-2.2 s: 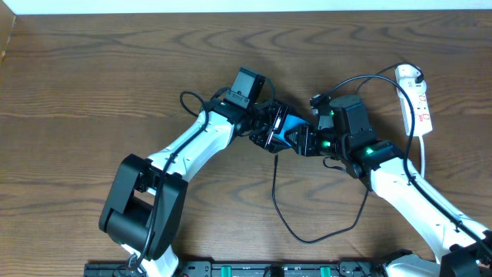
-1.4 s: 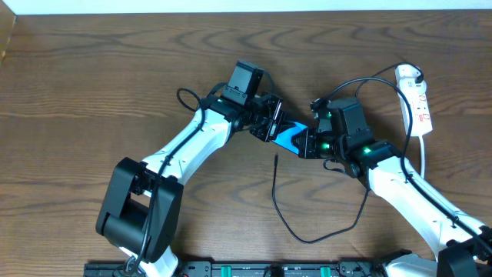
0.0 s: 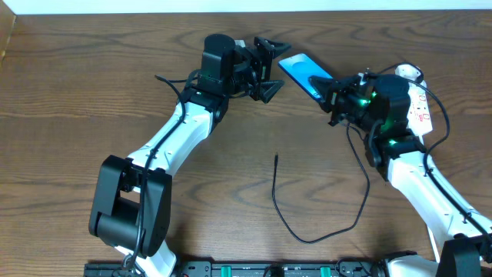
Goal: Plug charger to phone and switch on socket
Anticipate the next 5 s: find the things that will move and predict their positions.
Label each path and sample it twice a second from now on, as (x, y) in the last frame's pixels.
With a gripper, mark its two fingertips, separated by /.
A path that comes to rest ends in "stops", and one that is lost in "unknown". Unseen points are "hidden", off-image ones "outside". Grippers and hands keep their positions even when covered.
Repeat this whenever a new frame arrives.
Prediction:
blue-screen smartphone: (307, 78) (301, 77) (296, 79) (291, 81) (290, 82) (269, 76) (237, 68) (211, 68) (199, 71) (188, 75) (185, 77)
robot's left gripper: (283, 78)/(289, 46) (282, 77)/(288, 45) (282, 75)/(288, 47) (284, 69)/(286, 54) (284, 62)/(285, 61) (284, 62)/(284, 61) (239, 49)/(239, 48) (209, 54)/(209, 53) (194, 57)/(193, 56) stops
robot's right gripper: (309, 78)/(309, 78) (298, 76)/(298, 76) (292, 78)/(292, 78) (288, 80)/(288, 80) (287, 80)/(287, 80) (285, 66)/(277, 100) (293, 66)/(286, 99) (290, 70)/(290, 96) (288, 82)/(297, 110) (290, 83)/(313, 109) (275, 111)/(305, 131)

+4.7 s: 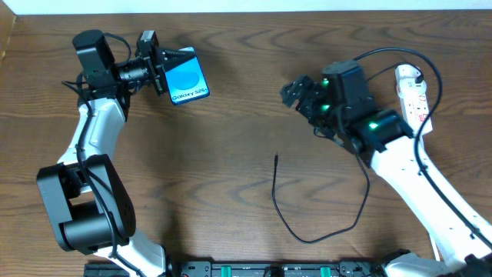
blue-screen smartphone: (184, 76) (185, 77) (185, 77) (185, 77) (185, 77) (185, 77) (185, 77) (185, 77) (185, 75) (180, 72) (175, 68)
black charger cable: (367, 192) (367, 192) (367, 192) (366, 192) (365, 192) (364, 192) (365, 192) (363, 191) (357, 184) (347, 175) (341, 170)
robot's left gripper: (194, 57)/(193, 56) (194, 57)/(194, 56) (194, 57)/(194, 56) (194, 57)/(194, 56) (194, 57)/(194, 56) (194, 57)/(194, 56) (194, 57)/(194, 56) (194, 57)/(194, 56) (194, 57)/(193, 55) (189, 49)/(189, 48) (178, 43)/(178, 43)
robot's right gripper: (285, 89)/(312, 113) (268, 122)/(299, 140) (258, 146)/(292, 157) (260, 157)/(292, 164) (265, 161)/(290, 166) (270, 165)/(287, 168) (278, 166)/(278, 166) (272, 163)/(272, 163) (246, 155)/(246, 155) (223, 145)/(223, 145) (215, 140)/(215, 140)

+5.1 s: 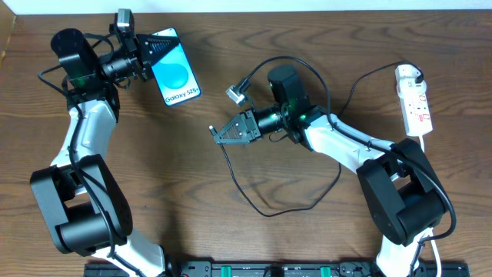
blue-screen smartphone: (174, 68) (174, 64) (177, 63) (181, 63) (186, 64) (190, 64) (192, 65) stops
black charger cable: (340, 169) (331, 163) (323, 160) (322, 159) stops
robot's left gripper: (177, 42)/(177, 42) (175, 39)/(175, 38) (182, 39)/(182, 38) (186, 39)/(186, 38) (191, 39)/(190, 39) (195, 40)/(195, 39) stops
robot's right gripper: (214, 139)/(214, 139) (208, 128)/(208, 128) (206, 119)/(206, 119) (205, 117)/(205, 117) (205, 116)/(205, 116) (205, 114)/(205, 114) (206, 113)/(206, 113) stops

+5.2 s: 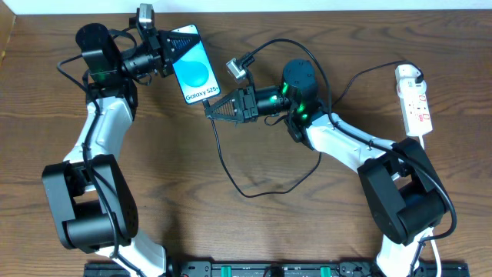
blue-screen smartphone: (194, 65) (198, 69) (198, 73) (198, 74) (199, 78) (209, 93) (230, 121) (244, 137) (252, 145) (259, 149) (259, 151)
black charger cable: (321, 157) (320, 158) (320, 158) (319, 158) (319, 159) (321, 163) (336, 172) (346, 178) (354, 182) (360, 185) (361, 185)
robot's left gripper: (199, 40)/(199, 39) (205, 45)/(205, 45) (206, 48)/(206, 48) (206, 50)/(206, 49) (207, 56)/(207, 55) (220, 71)/(220, 70) (239, 101)/(239, 100) (256, 130)/(256, 129) (264, 137)/(265, 136) (262, 131)/(263, 130) (261, 135)/(262, 135)
robot's right gripper: (208, 110)/(208, 110) (214, 97)/(214, 103) (230, 83)/(230, 92) (235, 101)/(248, 120) (251, 124)/(275, 141) (274, 112)/(304, 127) (281, 103)/(312, 117) (283, 103)/(314, 116) (283, 104)/(314, 117) stops

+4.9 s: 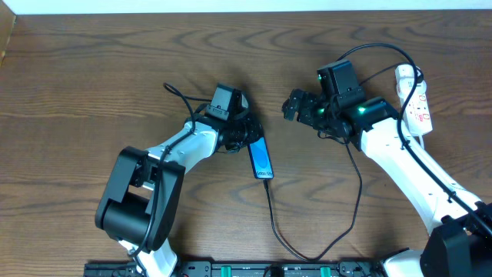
robot's left gripper: (261, 134)/(262, 134) (261, 138)/(262, 138) (261, 139)/(262, 138) (261, 139)/(267, 137) (260, 141)/(268, 138) (259, 142)/(269, 138) (252, 144)/(262, 139) (245, 142)/(254, 137) (243, 141)/(252, 137) (205, 141)/(216, 138) (162, 124)/(198, 119)
robot's right gripper: (284, 106)/(316, 119) (286, 106)/(318, 119) (286, 106)/(318, 119) (286, 107)/(318, 120) (287, 109)/(319, 122) (287, 109)/(320, 122) (289, 111)/(322, 124) (290, 110)/(322, 124) stops

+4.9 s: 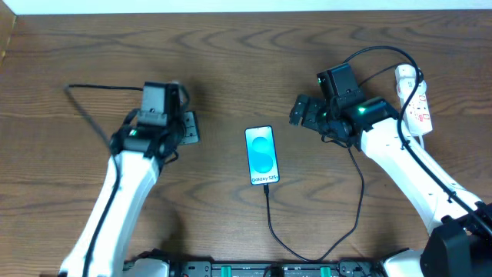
robot's left gripper: (172, 125)/(195, 122) (157, 121)/(195, 116) stops
robot's right gripper: (292, 112)/(325, 125) (292, 112)/(326, 125) (297, 116)/(328, 122) (359, 113)/(385, 123) (397, 90)/(426, 100) (395, 90)/(425, 97) (399, 80)/(430, 86) (391, 95)/(420, 101) (390, 91)/(418, 97) stops

